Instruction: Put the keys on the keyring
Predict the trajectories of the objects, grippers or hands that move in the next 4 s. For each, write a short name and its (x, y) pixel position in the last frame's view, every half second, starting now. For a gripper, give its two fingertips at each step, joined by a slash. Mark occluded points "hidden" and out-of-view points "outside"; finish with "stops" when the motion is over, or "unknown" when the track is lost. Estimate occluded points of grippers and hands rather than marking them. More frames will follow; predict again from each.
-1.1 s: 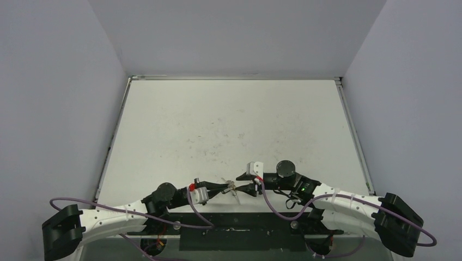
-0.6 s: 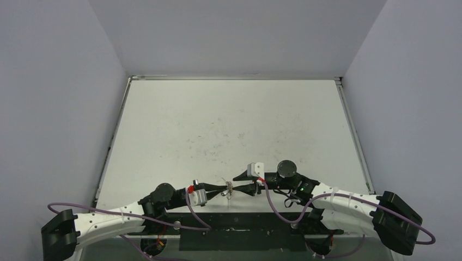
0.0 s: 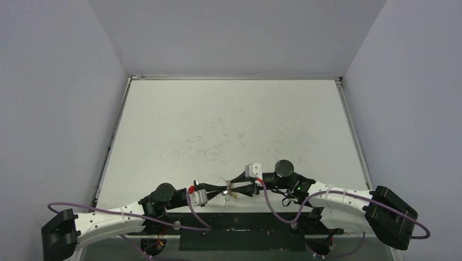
flat metal keyring holder with keys: (228, 190) (227, 190) (226, 190) (229, 192) (237, 200) (246, 209) (251, 214) stops
robot's left gripper: (227, 187)/(228, 188) (227, 186)/(228, 188) (227, 185)/(228, 187) (228, 185)/(228, 187) (225, 181)/(227, 189) (221, 178)/(224, 189) (236, 186)/(237, 199) (217, 146)/(232, 159) (158, 129)/(180, 131)
robot's right gripper: (230, 189)/(230, 182) (229, 190)/(229, 186) (229, 189)/(229, 184) (230, 187)/(230, 185) (230, 183)/(230, 181) (235, 184)/(236, 175) (251, 171)/(265, 158) (270, 146)/(290, 143) (299, 134)/(320, 137)

